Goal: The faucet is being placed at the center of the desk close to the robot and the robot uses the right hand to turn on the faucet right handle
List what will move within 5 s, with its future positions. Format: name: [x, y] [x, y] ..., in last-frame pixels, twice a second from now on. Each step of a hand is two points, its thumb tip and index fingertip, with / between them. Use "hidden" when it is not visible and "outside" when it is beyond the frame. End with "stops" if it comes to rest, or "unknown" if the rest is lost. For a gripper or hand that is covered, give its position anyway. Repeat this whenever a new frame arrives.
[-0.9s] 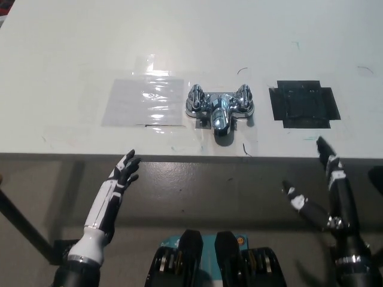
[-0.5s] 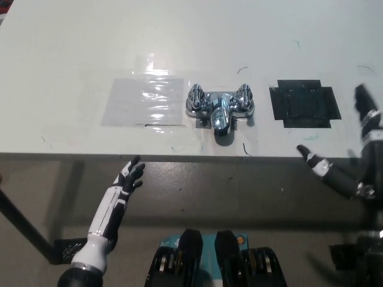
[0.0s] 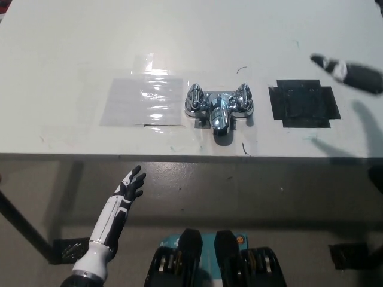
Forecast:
chrome faucet lever handle: [245, 96] [245, 96] [245, 96] [245, 96] [245, 96] [245, 96] [245, 96] [246, 96] [247, 96] [251, 95] [256, 93]
left robot hand: [123, 184]/[139, 166] [122, 190]/[139, 172] [121, 192]/[138, 175] [120, 192]/[137, 175] [118, 192]/[135, 174] [114, 190]/[131, 173] [113, 189]/[130, 171] [113, 186]/[130, 168] [113, 184]/[130, 167] stops
right robot hand: [311, 57]/[379, 0] [253, 16]/[293, 0] [234, 41]/[250, 0] [231, 65]/[230, 12] [235, 87]/[236, 38] [238, 95]/[238, 48] [238, 97]/[239, 51] [239, 103]/[238, 59] [236, 102]/[247, 65] [247, 103]/[259, 72] [256, 104]/[268, 74]

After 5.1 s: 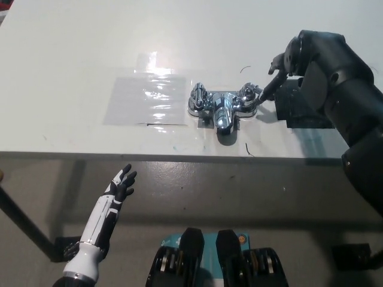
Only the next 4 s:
left robot hand: [113, 182]/[130, 164] [113, 183]/[130, 166] [112, 183]/[129, 166] [113, 183]/[130, 166] [117, 167]/[134, 149] [121, 151]/[138, 135] [120, 162]/[137, 146] [118, 184]/[135, 168] [117, 191]/[135, 175]
right robot hand: [256, 104]/[269, 74] [276, 112]/[281, 87] [315, 27]/[335, 0] outside outside outside [321, 146]/[361, 98] [290, 207]/[318, 158] [283, 224]/[302, 184]

